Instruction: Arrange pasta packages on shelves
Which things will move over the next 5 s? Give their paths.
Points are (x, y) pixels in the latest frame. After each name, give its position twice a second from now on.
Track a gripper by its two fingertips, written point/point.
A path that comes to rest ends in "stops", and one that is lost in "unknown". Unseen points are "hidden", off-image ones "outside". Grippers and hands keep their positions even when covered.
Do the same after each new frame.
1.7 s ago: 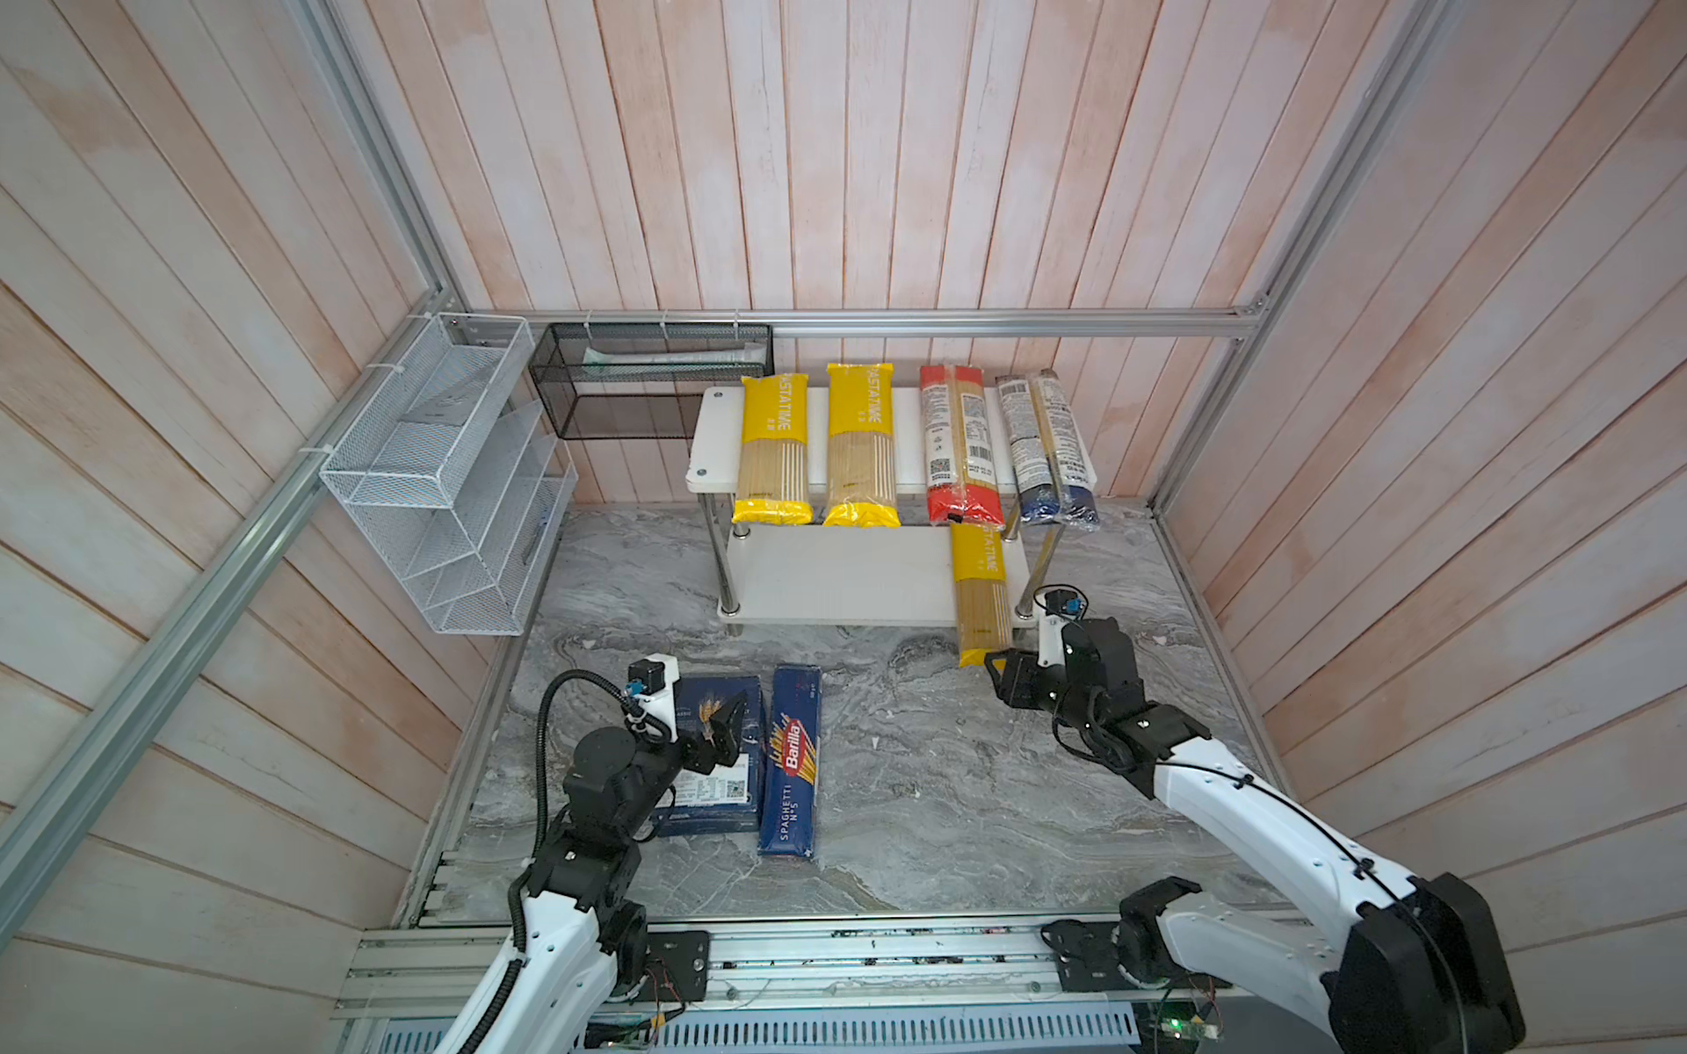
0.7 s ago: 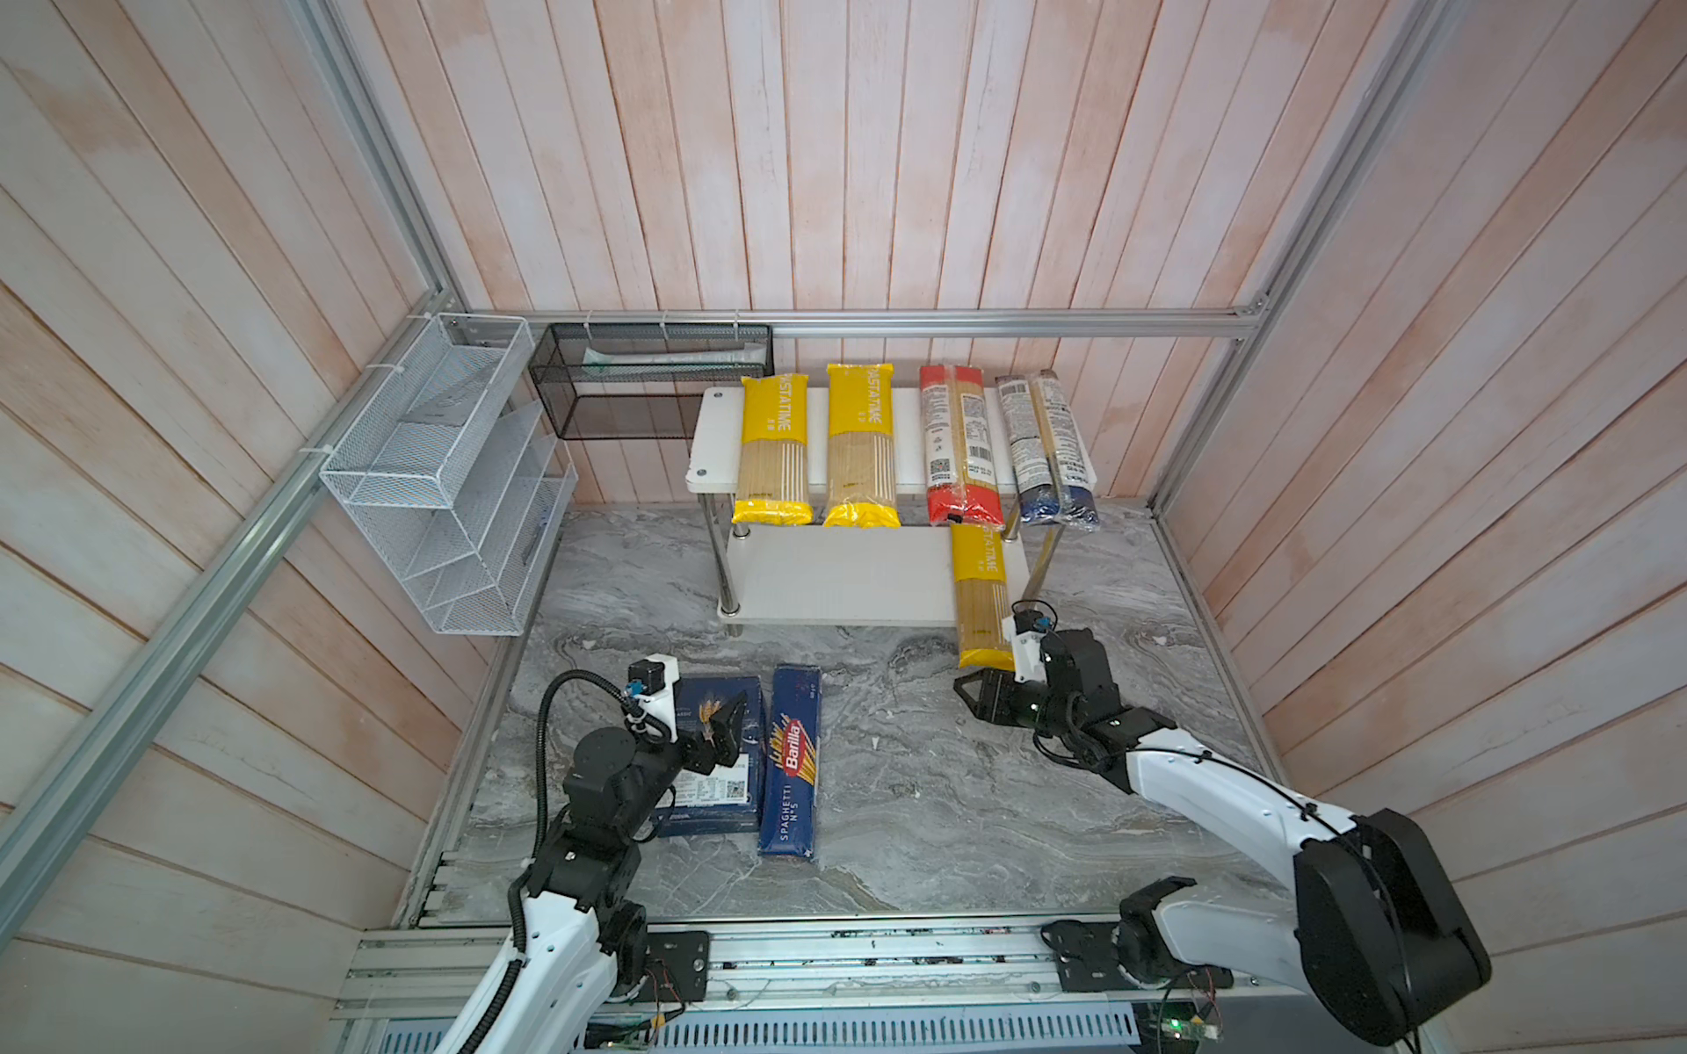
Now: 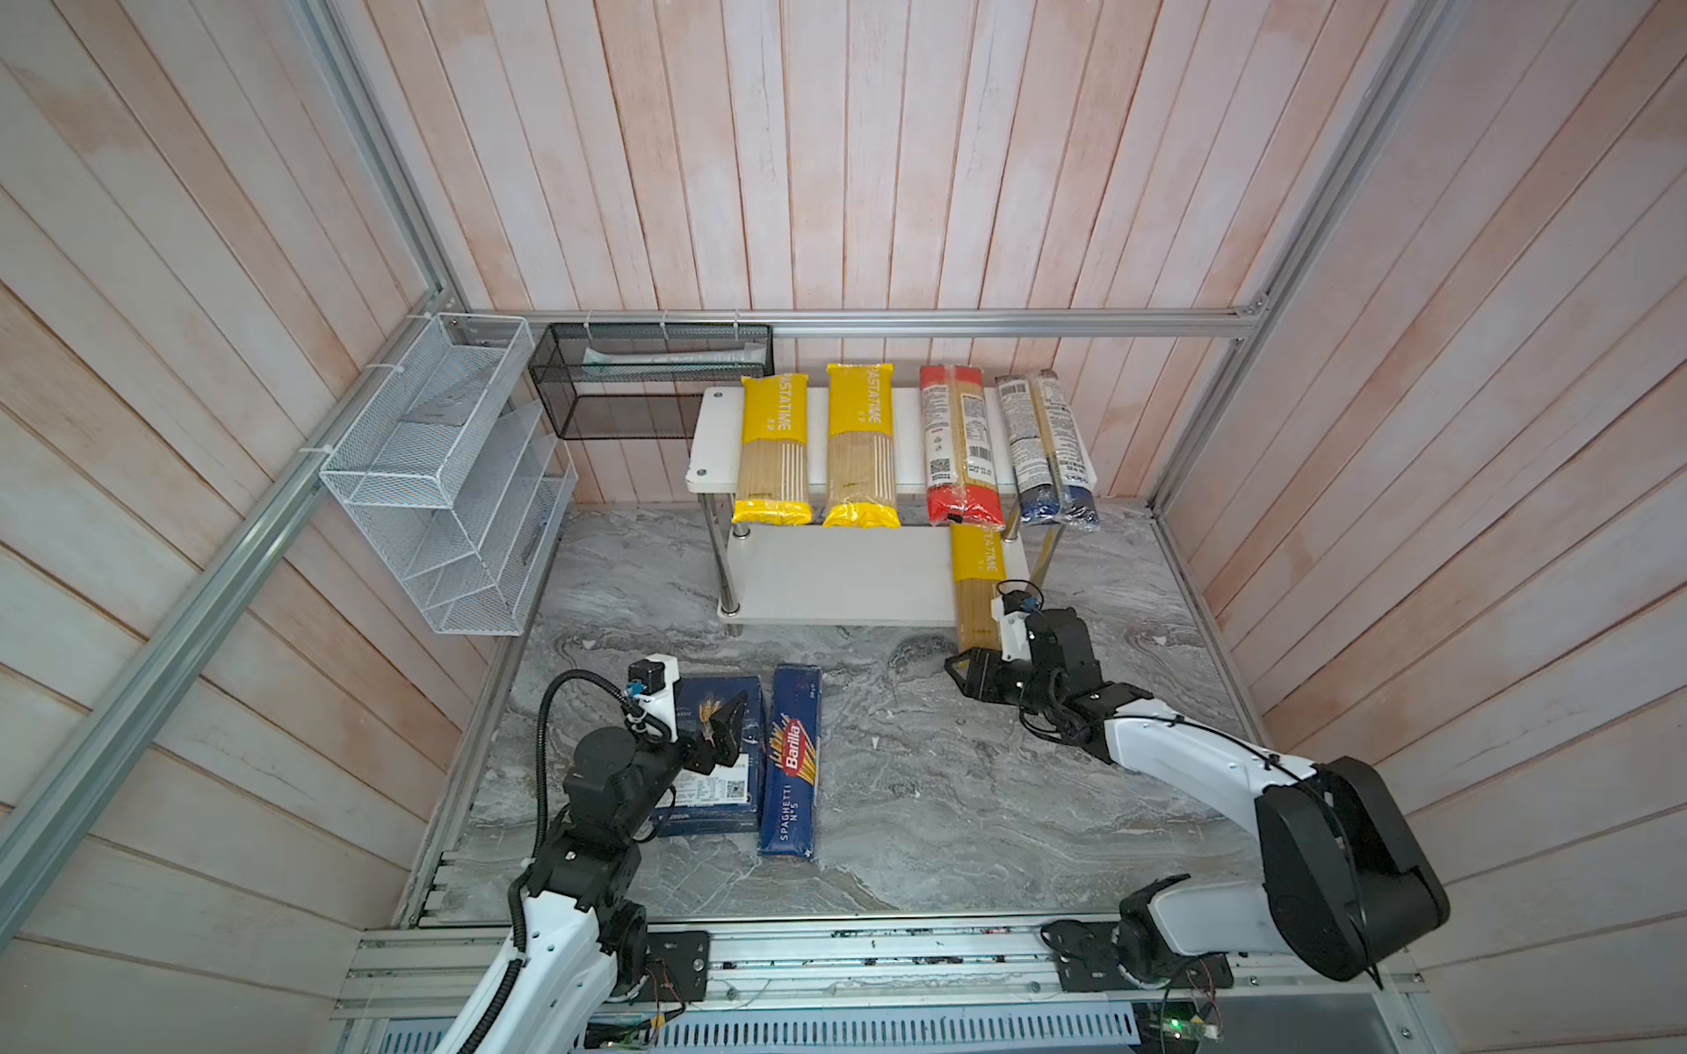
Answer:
robot's right gripper: (947, 664)/(973, 668) (945, 654)/(972, 658) (947, 638)/(975, 642) (920, 666)/(949, 662) (839, 754)/(875, 739) (790, 755)/(829, 741) (791, 757)/(833, 744) (799, 757)/(843, 744) (835, 760)/(882, 748) (759, 841)/(821, 816) (757, 844)/(823, 823)

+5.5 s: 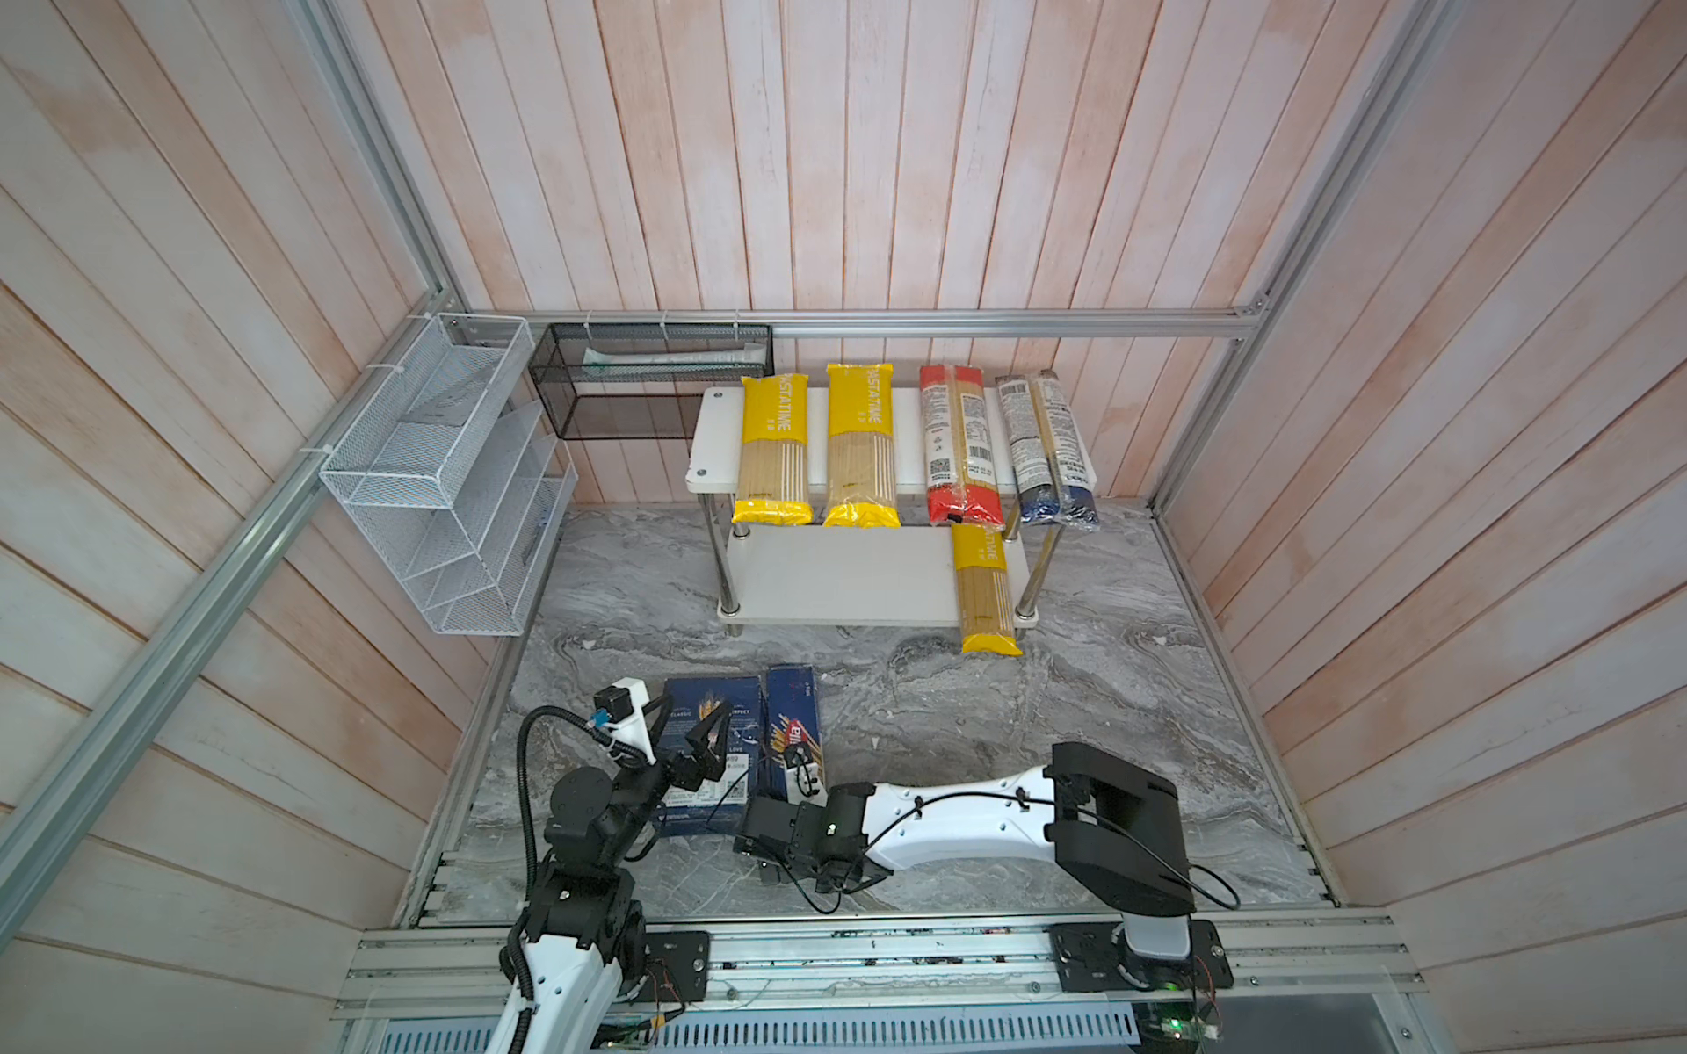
narrow blue spaghetti box: (796, 759) (805, 758) (813, 757) (820, 756) (820, 756) (820, 756) (821, 756) (831, 756) (856, 746) (886, 721) (916, 695)
robot's right gripper: (773, 847)/(840, 828) (824, 848)/(888, 818) (805, 818)/(865, 783) (805, 809)/(864, 778) (807, 800)/(864, 772) (804, 793)/(854, 769) (809, 788)/(846, 771) (822, 787)/(851, 775) (852, 781)/(877, 771) (876, 752)/(900, 745) (910, 723)/(934, 720)

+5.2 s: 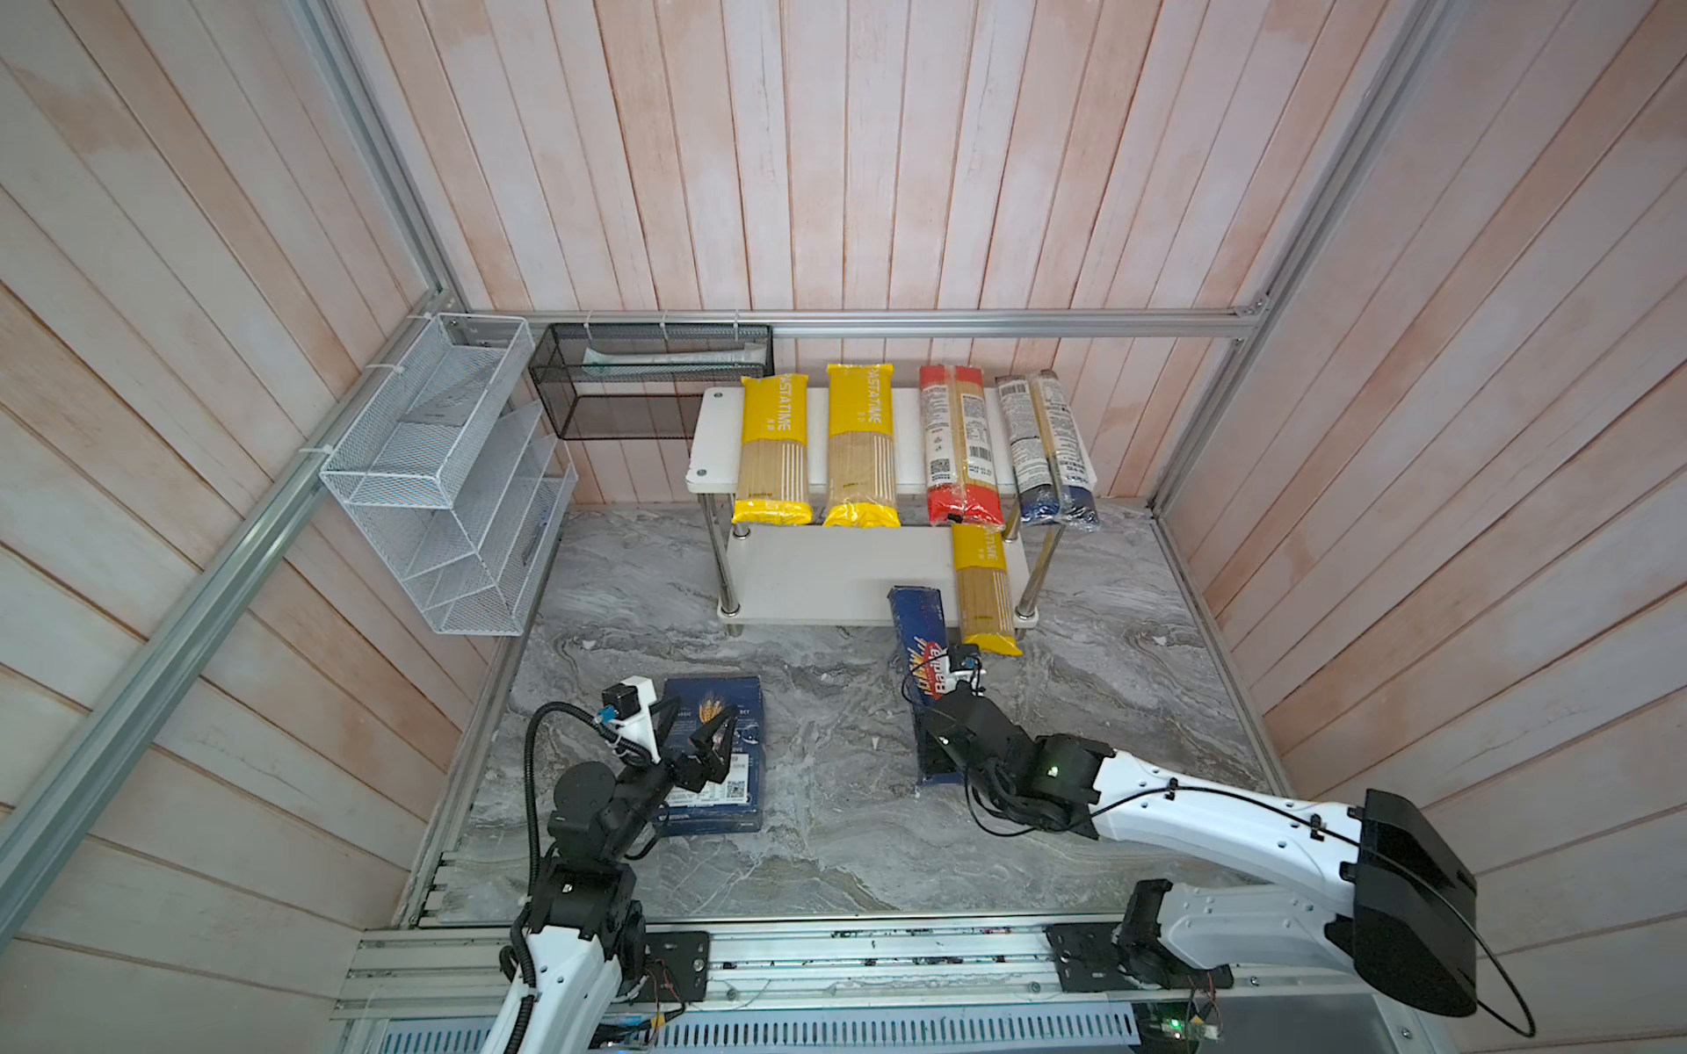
narrow blue spaghetti box: (928, 685) (934, 663) (938, 642) (943, 627) (937, 608) (932, 591) stops
robot's right gripper: (918, 714)/(942, 712) (925, 691)/(948, 690) (928, 670)/(951, 669) (936, 655)/(959, 655) (923, 632)/(945, 632) (918, 614)/(939, 614) (914, 610)/(938, 611) (905, 590)/(941, 595) (916, 600)/(956, 604) (898, 670)/(940, 667) (880, 702)/(919, 697)

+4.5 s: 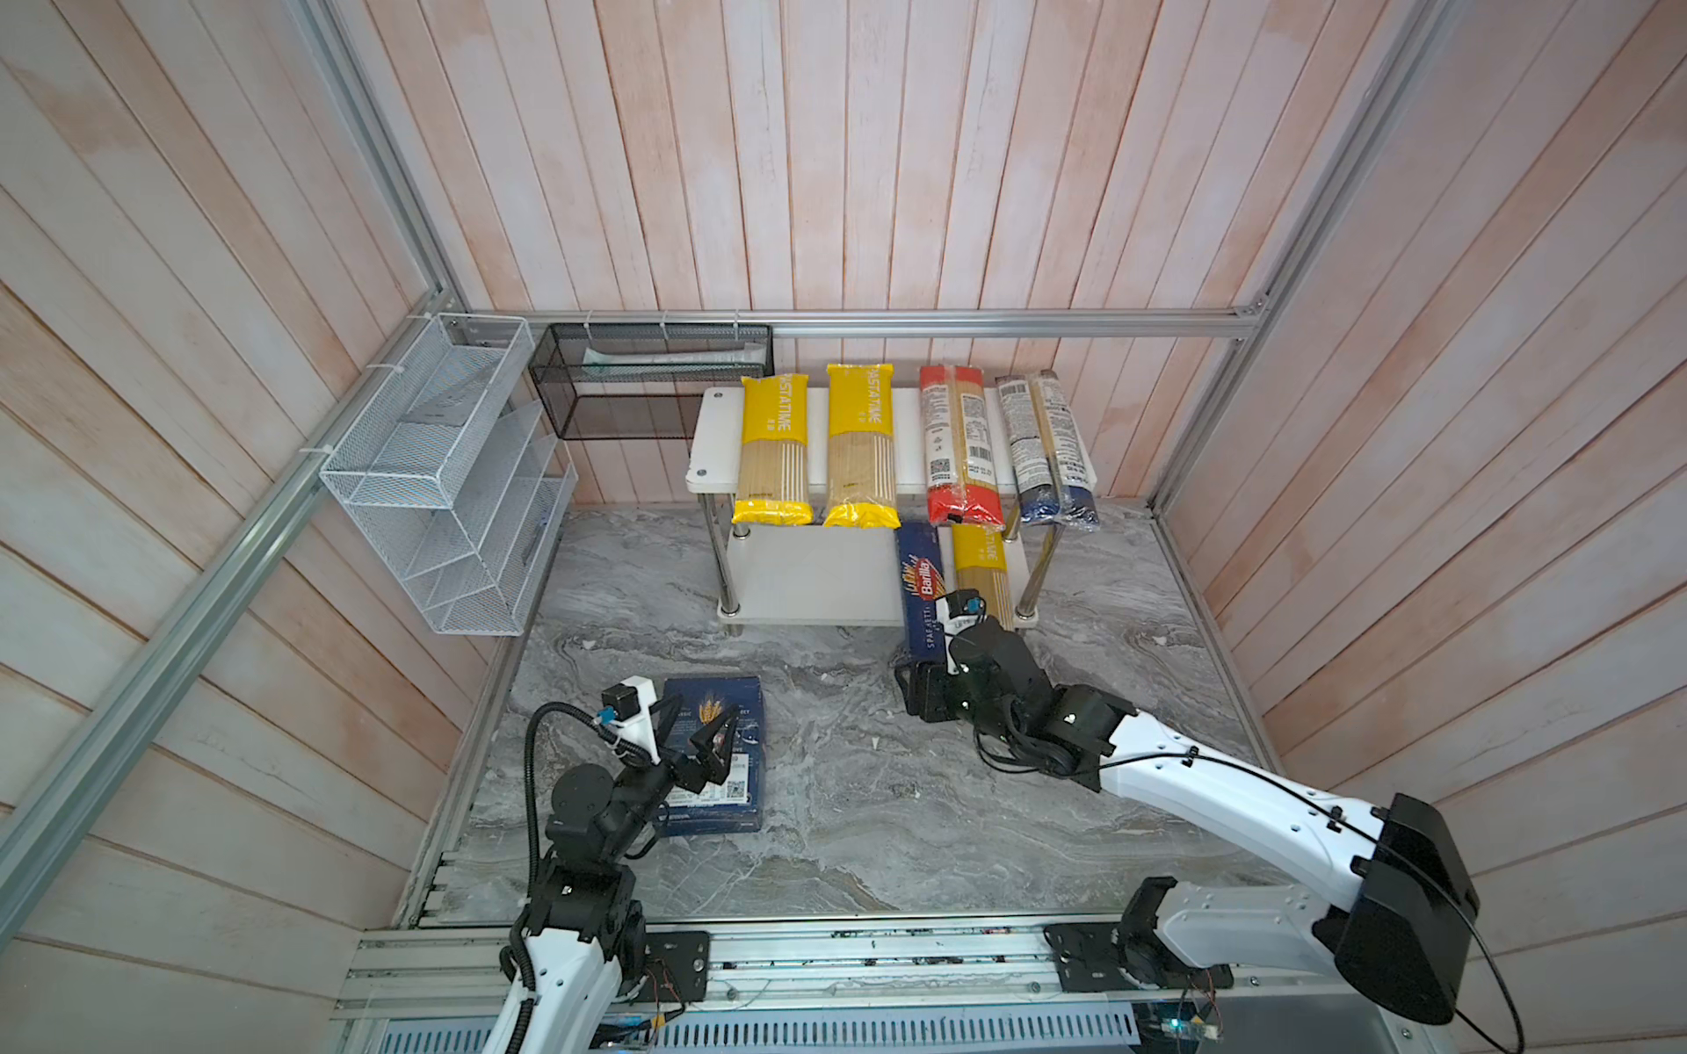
robot's left gripper: (683, 694)/(736, 708) (684, 696)/(737, 709) (684, 697)/(738, 710) (685, 697)/(738, 710) (685, 697)/(738, 710) (684, 697)/(737, 709) (683, 696)/(736, 709) (654, 673)/(709, 658) (635, 715)/(692, 683) (643, 729)/(693, 692) (657, 720)/(706, 687)
robot's right gripper: (898, 670)/(940, 667) (880, 702)/(919, 697) (881, 695)/(921, 690) (889, 680)/(927, 678) (888, 680)/(925, 680) (881, 662)/(918, 662) (880, 660)/(916, 659) (860, 699)/(895, 685) (880, 739)/(912, 721) stops

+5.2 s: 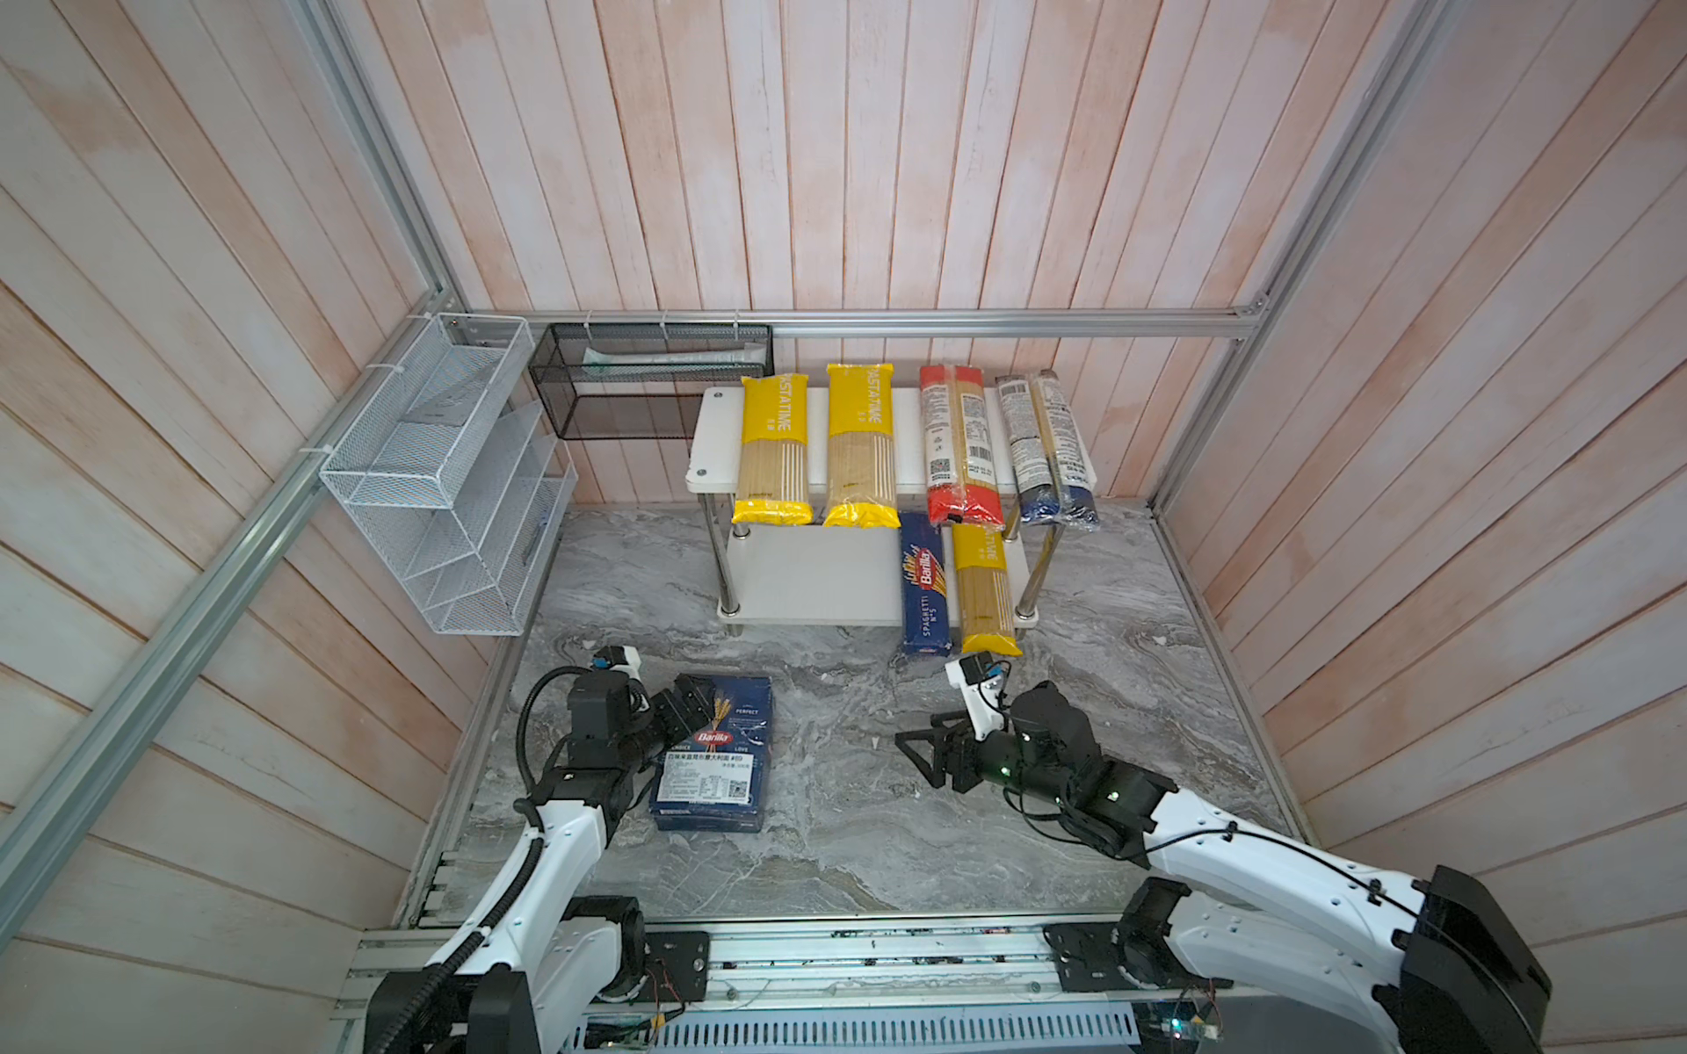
wide blue pasta box: (714, 751) (744, 752) (780, 754) stops
robot's left gripper: (665, 715)/(713, 685) (709, 692)/(759, 673) (768, 684)/(821, 680) (685, 673)/(743, 653) (682, 763)/(735, 728) (703, 773)/(754, 740) (715, 755)/(768, 730) (711, 758)/(767, 732) (722, 772)/(773, 746) stops
robot's right gripper: (898, 737)/(931, 721) (937, 718)/(972, 708) (932, 733)/(966, 723) (897, 719)/(927, 707) (836, 703)/(865, 687) (818, 726)/(845, 708) (830, 750)/(858, 732) (859, 743)/(893, 733) (845, 752)/(877, 738) (837, 755)/(867, 740) (829, 753)/(856, 739)

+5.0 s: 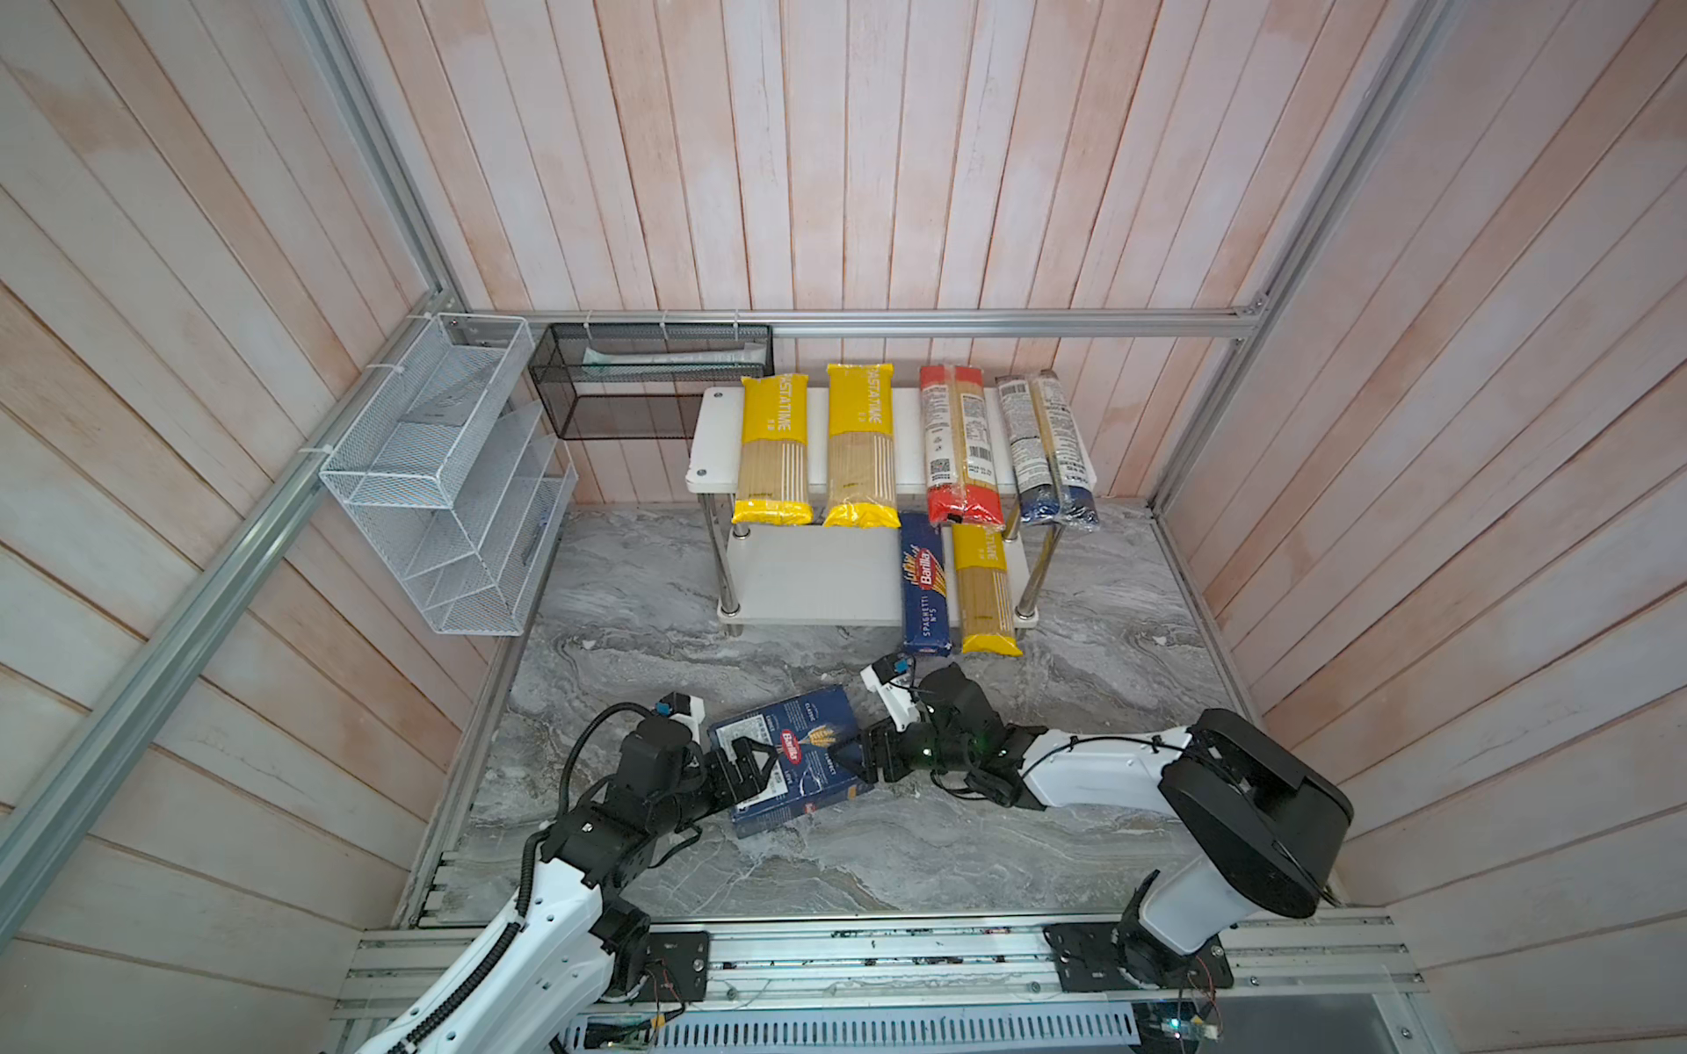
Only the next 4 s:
wide blue pasta box: (791, 759) (794, 756) (797, 748) (800, 725) (801, 702) (806, 680) (812, 655) (816, 636) (814, 626)
robot's left gripper: (725, 776)/(775, 754) (731, 772)/(781, 754) (736, 752)/(788, 738) (739, 726)/(792, 716) (741, 701)/(795, 692) (745, 671)/(801, 663) (753, 640)/(810, 634) (752, 644)/(810, 636) (753, 619)/(811, 612)
robot's right gripper: (829, 753)/(857, 739) (827, 748)/(854, 735) (830, 744)/(857, 733) (833, 729)/(861, 718) (833, 703)/(862, 692) (838, 679)/(867, 669) (841, 658)/(872, 648) (829, 617)/(860, 609) (831, 614)/(863, 607)

